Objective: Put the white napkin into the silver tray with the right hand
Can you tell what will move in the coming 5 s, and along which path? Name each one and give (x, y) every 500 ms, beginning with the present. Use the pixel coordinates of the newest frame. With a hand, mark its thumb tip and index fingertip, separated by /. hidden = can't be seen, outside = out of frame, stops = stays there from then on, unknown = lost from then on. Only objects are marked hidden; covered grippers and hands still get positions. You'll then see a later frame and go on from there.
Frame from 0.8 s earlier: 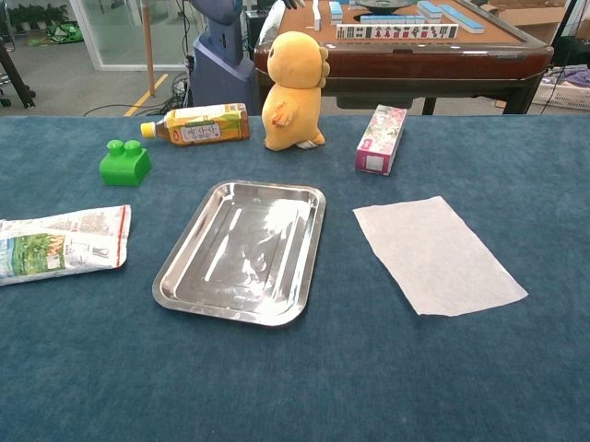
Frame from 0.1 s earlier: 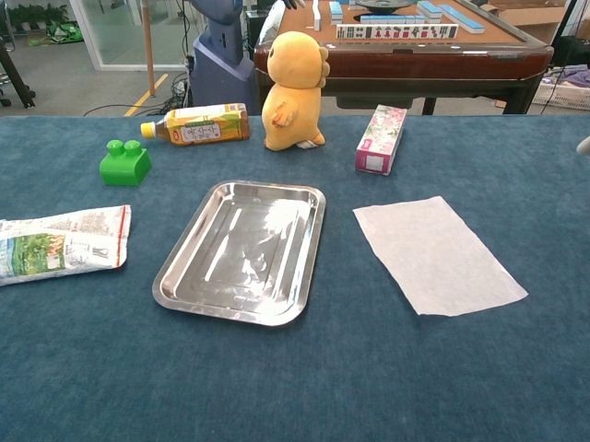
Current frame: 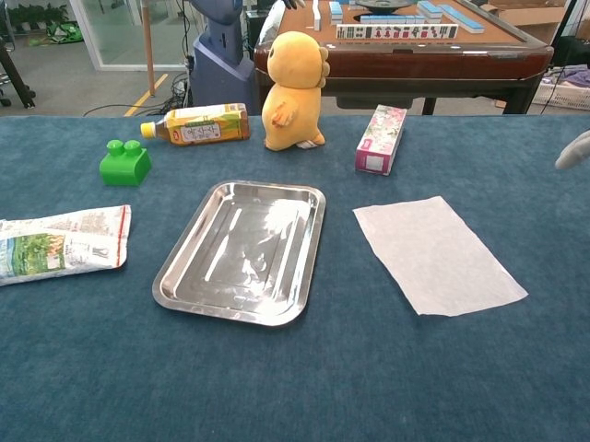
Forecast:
white napkin: (437, 256) (437, 256) (437, 256) (433, 255) (423, 252) (412, 247) (405, 239) (399, 196) (347, 156) (296, 135) (257, 192)
right robot hand: (588, 230)/(558, 167) (555, 272)/(496, 213) (542, 285)/(485, 232) (521, 290)/(466, 239) (498, 285)/(453, 246) (478, 273)/(453, 252) (467, 256)/(466, 250) (455, 169)/(460, 165) (388, 103)/(393, 98) (328, 71)/(332, 65) (303, 169)/(304, 163)

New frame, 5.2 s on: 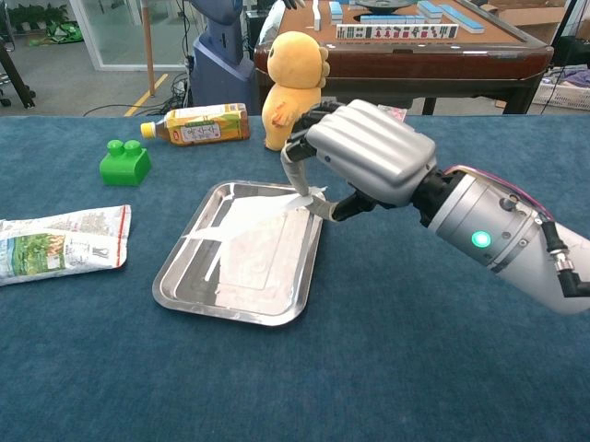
white napkin: (253, 213) (248, 234) (242, 238) (240, 238) (240, 240) (242, 246) (241, 248) stops
right robot hand: (303, 200)/(304, 194) (295, 236)/(295, 230) (289, 249)/(291, 243) (286, 253)/(286, 247) (285, 261)/(283, 249) (287, 272)/(276, 246) (285, 272)/(270, 242) (302, 248)/(284, 220) (323, 209)/(310, 196) (450, 150)/(433, 134) outside

